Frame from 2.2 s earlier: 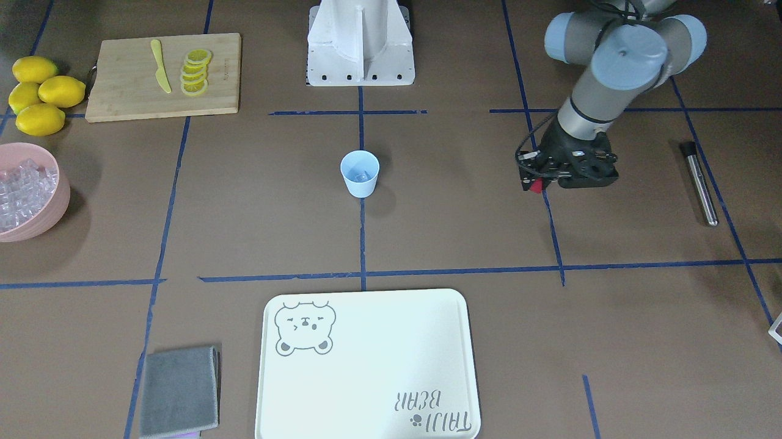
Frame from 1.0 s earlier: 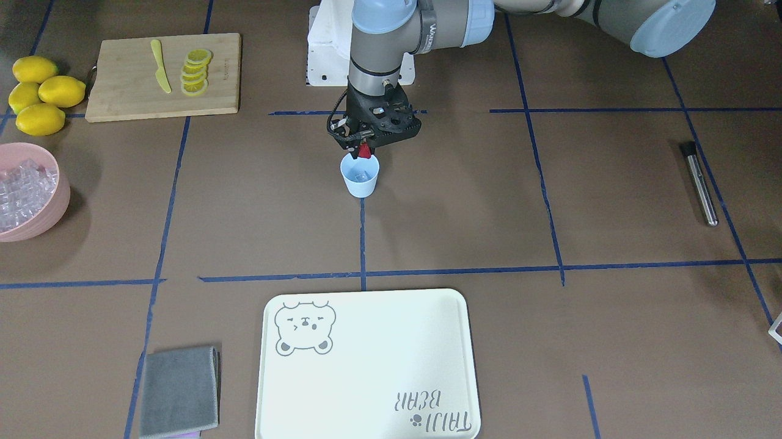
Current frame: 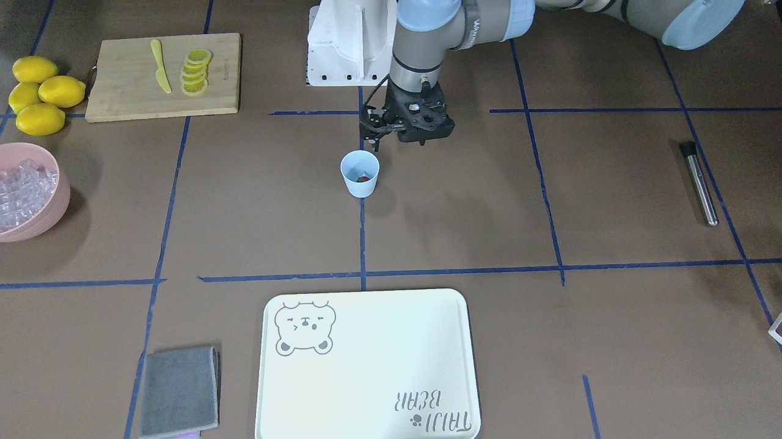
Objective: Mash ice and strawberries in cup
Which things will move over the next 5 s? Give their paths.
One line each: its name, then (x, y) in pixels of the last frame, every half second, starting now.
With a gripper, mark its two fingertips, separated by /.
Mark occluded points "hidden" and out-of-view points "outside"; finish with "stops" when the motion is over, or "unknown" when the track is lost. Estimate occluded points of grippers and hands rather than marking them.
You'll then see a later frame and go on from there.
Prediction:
robot's left gripper: (416, 143)/(373, 149) (546, 152)/(501, 151) (704, 156)/(653, 147) outside/(770, 142) outside/(779, 173) (772, 202)/(732, 198) (740, 208)/(702, 203) (729, 208)/(691, 203) (721, 208)/(690, 204) (708, 209)/(691, 206) (701, 213)/(689, 211)

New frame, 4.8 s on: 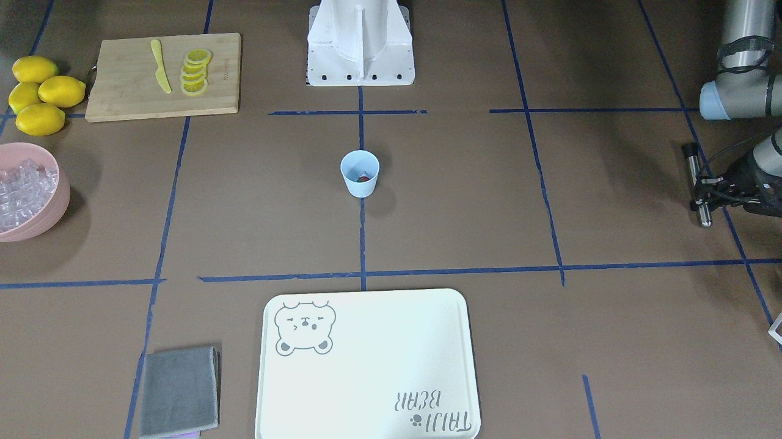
steel muddler with black tip: (698, 184) (682, 195) (613, 195) (515, 183) (444, 148) (373, 112) (359, 108) (353, 112) (350, 122) (348, 126) (347, 130)
robot's left gripper: (704, 210)/(692, 208) (692, 219)/(680, 215) (623, 231)/(611, 221) (491, 197)/(483, 183) (396, 151)/(388, 137) (364, 110)/(357, 95) (349, 94)/(342, 82) (343, 106)/(336, 95) (340, 114)/(333, 103) (346, 131)/(339, 121) (346, 134)/(338, 125)

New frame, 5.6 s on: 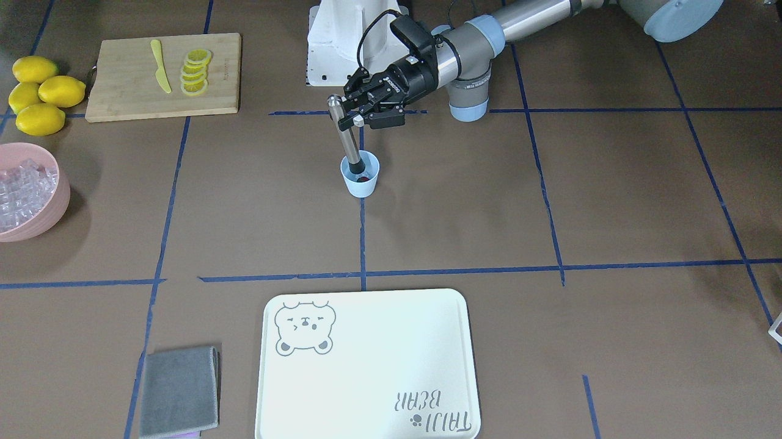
steel muddler with black tip: (346, 134) (353, 129) (359, 123) (399, 129) (474, 147) (547, 158) (617, 150) (657, 152) (673, 162) (689, 172) (693, 181)
robot's left gripper: (337, 128)/(329, 118) (316, 89)/(308, 79) (327, 112)/(316, 102) (380, 140)/(368, 133) (462, 169)/(449, 163) (561, 178)/(547, 175) (640, 172)/(624, 172) (667, 188)/(652, 188) (688, 202)/(673, 201) (704, 202)/(690, 203) (712, 202)/(691, 203)

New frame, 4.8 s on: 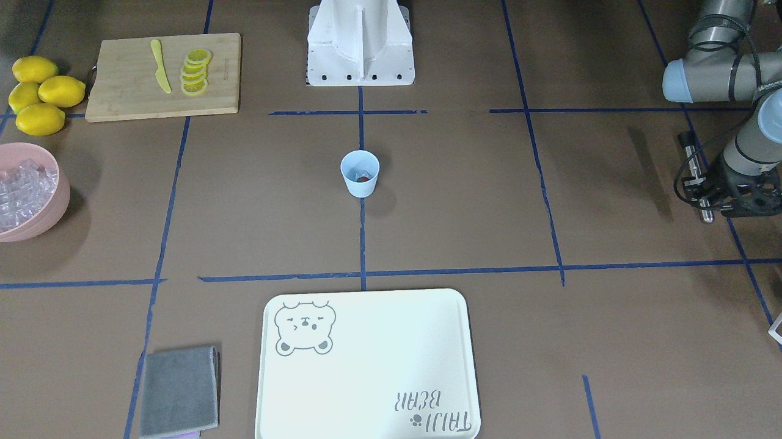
steel muddler with black tip: (698, 177) (687, 185) stops
robot's left gripper: (708, 202)/(693, 203) (723, 201)/(686, 203) (760, 200)/(711, 199) outside outside outside outside outside outside stops

